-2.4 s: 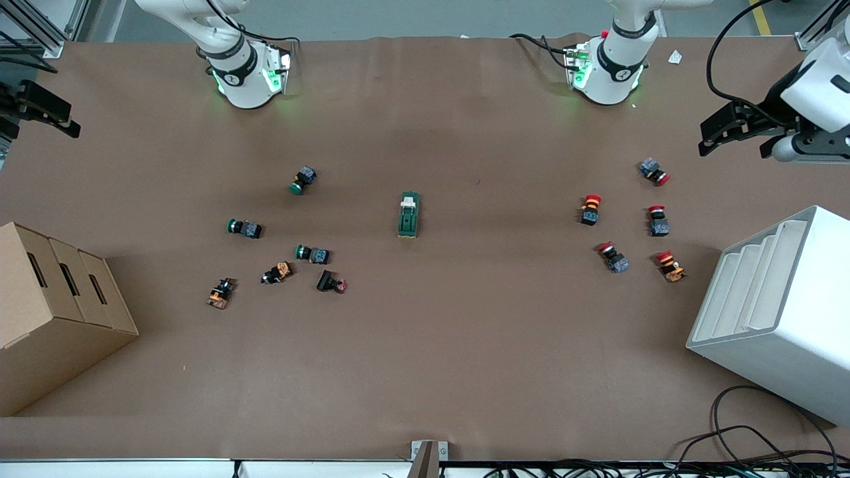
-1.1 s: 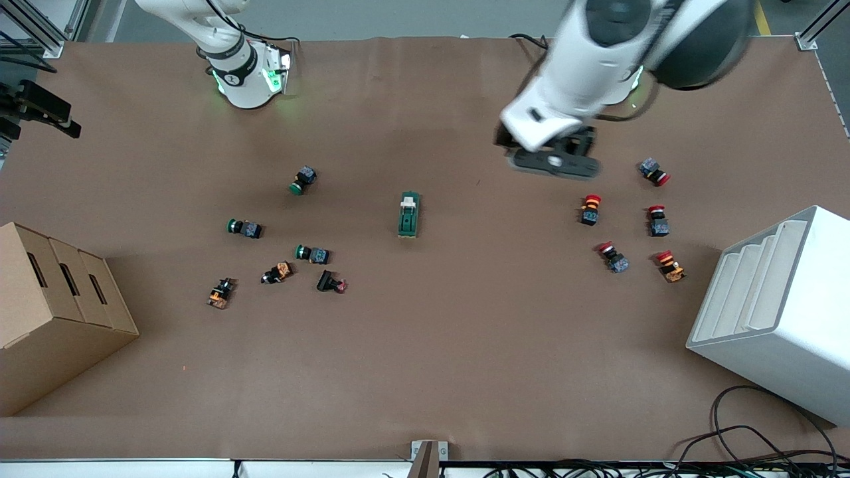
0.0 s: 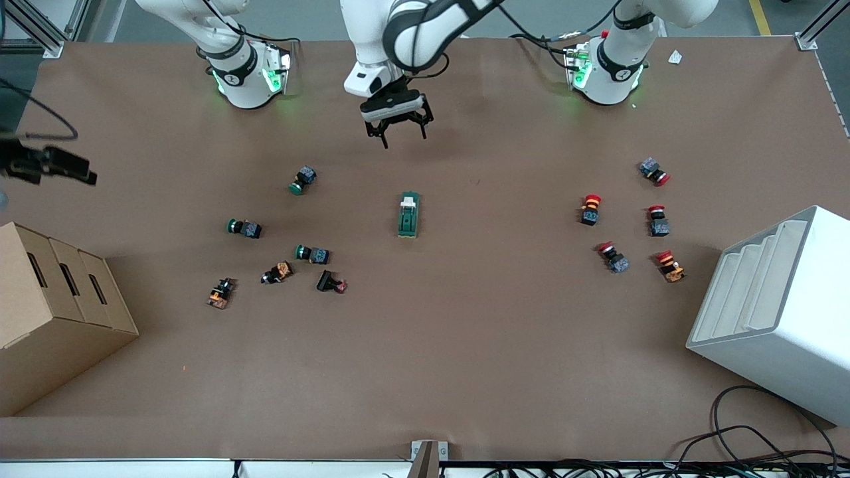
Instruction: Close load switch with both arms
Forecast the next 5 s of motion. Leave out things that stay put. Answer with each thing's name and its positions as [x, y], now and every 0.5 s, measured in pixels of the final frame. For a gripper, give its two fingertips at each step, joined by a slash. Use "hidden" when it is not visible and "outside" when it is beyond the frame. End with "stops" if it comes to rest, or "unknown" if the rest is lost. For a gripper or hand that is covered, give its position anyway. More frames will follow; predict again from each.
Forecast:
robot's left gripper: [388, 146]/[423, 137] [384, 168]/[418, 160] [384, 176]/[417, 172] [390, 183]/[422, 182] [391, 189]/[424, 189] [394, 195]/[426, 196] stops
robot's right gripper: [42, 179]/[93, 180] [103, 216]/[144, 222] [236, 215]/[270, 231] [320, 216]/[349, 234] [371, 214]/[396, 232] [390, 202]/[413, 221] [399, 195]/[421, 213] [401, 198]/[423, 215] stops

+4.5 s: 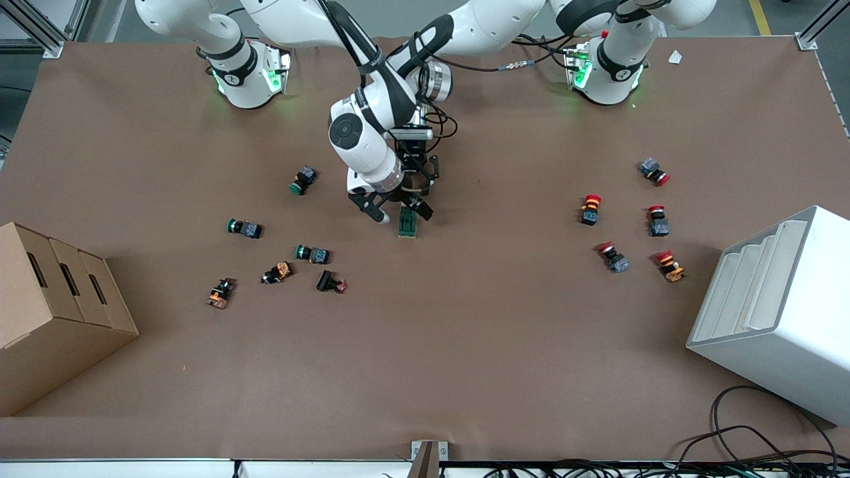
robot's left gripper: [395, 195]/[426, 196] [395, 195]/[426, 196] [395, 198]/[427, 198] [396, 199]/[428, 199] [395, 200]/[427, 200] [395, 200]/[427, 200] [393, 202]/[425, 201] [376, 202]/[409, 197] [369, 207]/[406, 202] [402, 204]/[450, 205] [456, 204]/[509, 202]
robot's right gripper: [405, 200]/[428, 217] [406, 200]/[428, 218] [409, 215]/[431, 234] [411, 226]/[432, 245] [410, 233]/[430, 253] [391, 245]/[414, 267] [284, 256]/[317, 270] [137, 249]/[181, 254] [85, 236]/[135, 238] [51, 234]/[102, 235] [57, 232]/[108, 231]

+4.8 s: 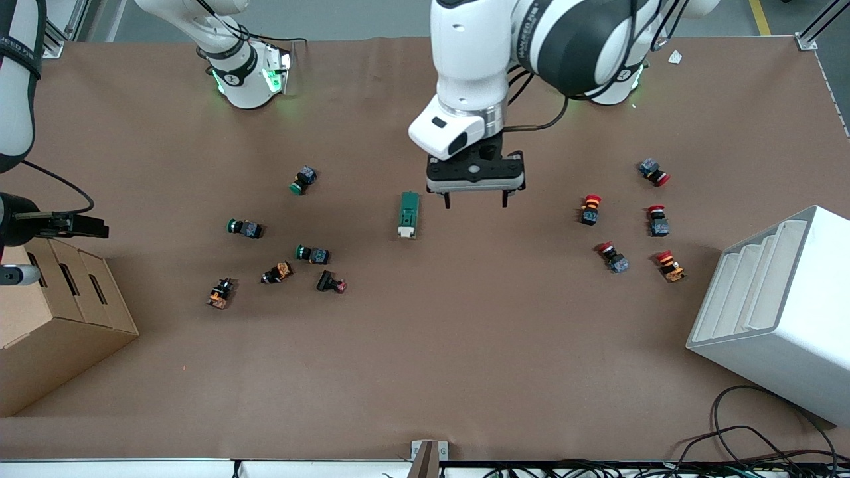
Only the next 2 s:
robot's left gripper: [450, 205]/[502, 203] [519, 202]/[575, 203] [666, 198]/[728, 201] [712, 178]/[774, 184] [722, 161]/[782, 165]
robot's right gripper: [54, 233]/[105, 232] [61, 230]/[111, 228] [49, 224]/[101, 222] [43, 197]/[97, 194] [28, 165]/[84, 163]

